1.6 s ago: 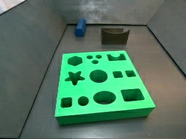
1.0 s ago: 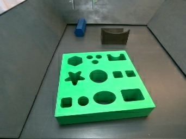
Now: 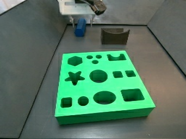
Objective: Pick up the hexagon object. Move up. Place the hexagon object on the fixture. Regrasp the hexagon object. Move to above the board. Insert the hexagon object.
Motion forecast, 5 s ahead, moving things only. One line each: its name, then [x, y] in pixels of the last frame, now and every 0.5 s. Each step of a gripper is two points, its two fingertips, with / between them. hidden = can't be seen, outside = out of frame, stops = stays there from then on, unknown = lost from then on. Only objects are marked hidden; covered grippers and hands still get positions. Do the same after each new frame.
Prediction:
blue hexagonal peg: [81, 27] [81, 27] [82, 27] [82, 27] [82, 24] [81, 16] [81, 7] [81, 1] [87, 1] [92, 1] [101, 1]
gripper: [91, 27]/[76, 27] [90, 33]/[76, 33] [86, 33]/[80, 33] [86, 33]/[79, 33] [86, 31]/[79, 31] [86, 22]/[79, 23] [86, 13]/[78, 13] [85, 1]/[77, 1] [90, 1]/[82, 1] [99, 4]/[90, 4] [106, 5]/[97, 6]

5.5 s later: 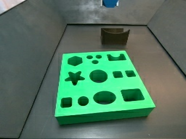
blue hexagonal peg: [110, 1] [115, 3] [116, 6] [116, 10] [116, 16] [115, 23] [115, 27] stops
gripper: [115, 6]/[106, 7] [123, 6]/[113, 7] [124, 6]/[115, 6] [125, 6]/[115, 5] [122, 21]/[113, 21] [121, 31]/[113, 31] [127, 30]/[108, 30] [131, 15]/[110, 15] [137, 2]/[114, 2] outside outside

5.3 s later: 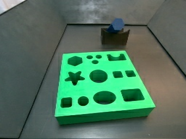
blue hexagonal peg: [115, 27] [115, 27] [115, 27] [115, 27] [115, 27] [115, 27] [115, 27] [115, 27] [114, 18] [114, 6] [109, 0]
gripper: outside outside outside outside outside [131, 6]/[111, 5] [128, 21]/[109, 21] [123, 31]/[112, 31] [120, 21]/[111, 21] [122, 7]/[112, 7] outside

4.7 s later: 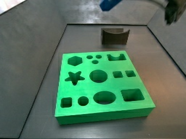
blue hexagonal peg: [114, 1] [109, 0] hidden [87, 0] [87, 1] [84, 5] [78, 19] [76, 31] [75, 37] [73, 40] [75, 43]
gripper: outside outside outside outside outside outside [87, 4]/[70, 2] [84, 23]/[70, 21] [83, 34]/[70, 32] [80, 36]/[66, 33] [83, 41]/[70, 39]

